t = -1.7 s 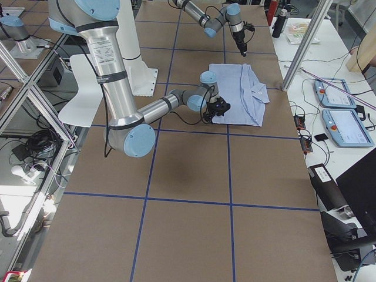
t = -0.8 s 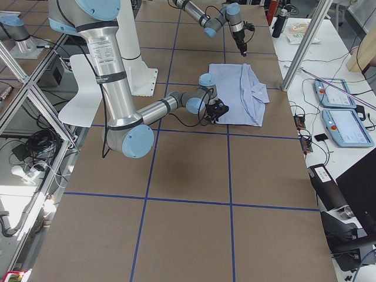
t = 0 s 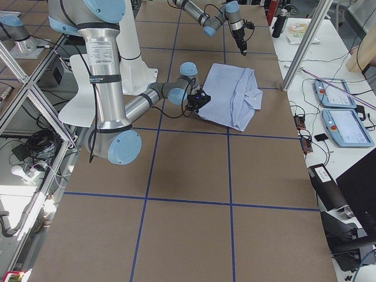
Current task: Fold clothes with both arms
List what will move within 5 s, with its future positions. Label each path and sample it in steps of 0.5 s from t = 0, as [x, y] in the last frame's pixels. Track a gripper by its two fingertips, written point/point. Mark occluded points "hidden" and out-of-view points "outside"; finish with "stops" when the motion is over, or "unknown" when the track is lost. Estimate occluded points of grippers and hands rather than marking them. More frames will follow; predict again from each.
light blue shirt: [230, 96] [202, 100] [183, 103] [183, 103] [183, 103] [183, 103] [183, 103] [184, 102] [184, 102] [196, 95] [212, 85]
robot's left gripper: [243, 55]/[244, 56] [239, 53]/[241, 54] [234, 50]/[235, 50] [217, 54]/[219, 55] [203, 65]/[206, 66] [199, 69]/[201, 71] [198, 71]/[200, 73] [198, 72]/[200, 73] [200, 72]/[200, 72] [214, 66]/[214, 66] [243, 62]/[243, 62]
robot's right gripper: [197, 112]/[197, 112] [158, 98]/[158, 98] [140, 93]/[136, 95] [185, 90]/[173, 98] [218, 101]/[209, 111] [226, 110]/[218, 120] [227, 112]/[219, 122] [228, 112]/[220, 122] [228, 112]/[219, 122] [228, 111]/[220, 121] [229, 108]/[220, 118]

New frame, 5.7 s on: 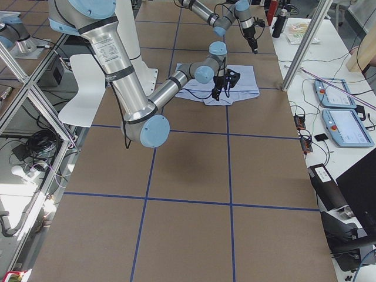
robot's left gripper: [254, 53]/[256, 55] [242, 41]/[243, 41] [237, 37]/[238, 38] [236, 37]/[237, 38] [235, 37]/[237, 38] [235, 37]/[236, 38] [235, 37]/[236, 38] [235, 38]/[236, 38] [234, 36]/[235, 37] stops
robot's right gripper: [225, 91]/[218, 101] [205, 80]/[201, 91] [188, 82]/[187, 91] [180, 84]/[182, 91] [178, 86]/[181, 93] [179, 92]/[182, 99] [179, 95]/[183, 102] [181, 96]/[184, 103] [189, 88]/[192, 94] [195, 89]/[198, 95] [198, 94]/[202, 101]

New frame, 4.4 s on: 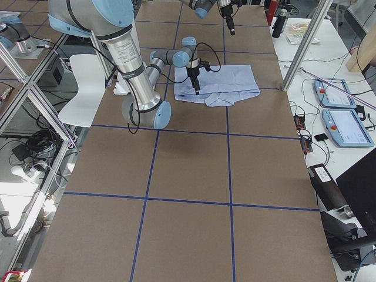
robot's right gripper: [194, 88]/[197, 95] [197, 93]/[201, 99] [202, 100]/[206, 106] [206, 95]/[210, 102] [207, 88]/[205, 97] [207, 83]/[198, 92] [202, 88]/[190, 95] [189, 91]/[178, 97] [182, 94]/[172, 99] [180, 96]/[173, 100] [178, 97]/[177, 98]

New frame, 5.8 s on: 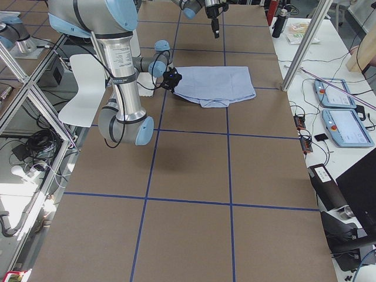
light blue shirt: [214, 85] [212, 85] [211, 86] [210, 86] [210, 86] [211, 86] [212, 85] [213, 84] [216, 85] [220, 85] [225, 86]
robot's left gripper: [216, 40]/[217, 39] [187, 55]/[191, 54] [169, 64]/[173, 64] [168, 65]/[172, 66] [168, 68]/[171, 69] [169, 69]/[170, 70] [170, 66]/[170, 66] [175, 54]/[176, 54] [196, 52]/[196, 52] [214, 52]/[214, 52] [227, 53]/[227, 53]
robot's right gripper: [173, 92]/[173, 93] [170, 91]/[170, 91] [169, 91]/[168, 91] [169, 91]/[168, 92] [169, 92]/[168, 92] [169, 92]/[168, 92] [169, 92]/[169, 92] [177, 86]/[177, 86] [198, 80]/[198, 80] [216, 81]/[216, 82] [231, 83]/[231, 84]

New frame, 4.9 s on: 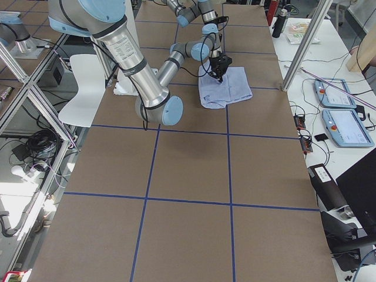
light blue shirt: [223, 86] [227, 86] [232, 87] [236, 87] stops
robot's left gripper: [223, 52]/[223, 52] [234, 56]/[235, 56] [240, 60]/[240, 60] [244, 64]/[244, 64] [246, 66]/[246, 66] [249, 61]/[252, 61] [247, 48]/[250, 48] [242, 31]/[243, 32] [243, 17]/[242, 19] [234, 6]/[232, 9] [227, 1]/[224, 5]
robot's right gripper: [227, 83]/[227, 83] [237, 85]/[237, 85] [243, 89]/[243, 89] [246, 93]/[246, 93] [248, 93]/[248, 93] [258, 87]/[252, 92] [269, 94]/[261, 103] [267, 123]/[262, 135] [260, 154]/[258, 168] [238, 175]/[239, 193] [210, 183]/[211, 203]

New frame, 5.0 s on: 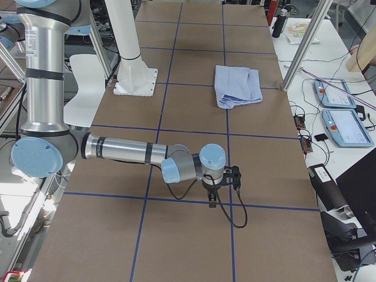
robot's left gripper: [227, 1]/[224, 5] outside/[219, 3] outside/[218, 2] outside/[217, 1] outside outside stops
robot's right gripper: [211, 183]/[212, 203] [198, 185]/[200, 205] [196, 188]/[197, 209] [196, 185]/[195, 206] [190, 180]/[188, 200] [189, 179]/[186, 199] [190, 175]/[187, 195] [190, 178]/[188, 198] [192, 176]/[191, 196] [191, 177]/[189, 197] [194, 174]/[192, 195]

